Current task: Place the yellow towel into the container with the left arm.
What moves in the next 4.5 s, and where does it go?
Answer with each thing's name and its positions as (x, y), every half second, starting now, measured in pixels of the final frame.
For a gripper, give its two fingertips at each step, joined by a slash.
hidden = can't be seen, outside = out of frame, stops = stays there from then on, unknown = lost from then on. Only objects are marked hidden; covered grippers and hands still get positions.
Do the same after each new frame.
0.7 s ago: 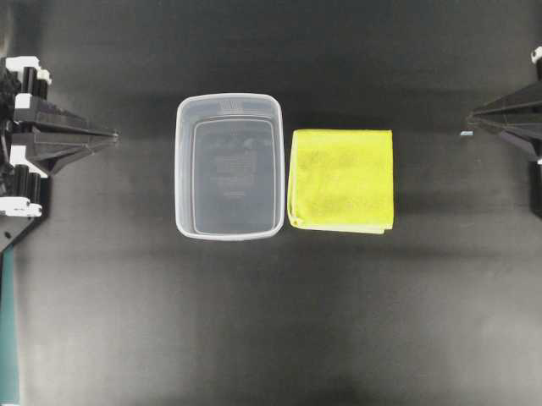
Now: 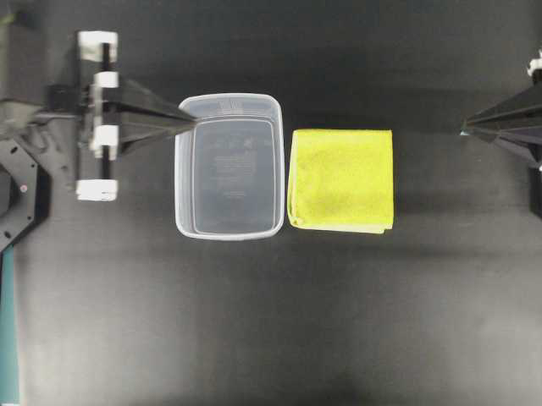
yellow towel: (341, 180) (341, 180) (341, 180) (341, 181) (341, 184) (313, 176) (265, 158) (239, 161) (240, 163) (234, 177)
robot's left gripper: (198, 115)/(198, 123) (275, 114)/(276, 134) (328, 110)/(333, 172) (343, 147)/(342, 200) (338, 185)/(337, 204) (348, 182)/(347, 191) (259, 143)/(258, 154) (228, 149)/(228, 159) (230, 142)/(229, 167) (220, 131)/(218, 188)
robot's right gripper: (476, 128)/(475, 114) (503, 146)/(497, 80) (513, 144)/(506, 78) (513, 144)/(507, 78) (514, 144)/(507, 78) (517, 141)/(511, 76) (523, 138)/(515, 74) stops

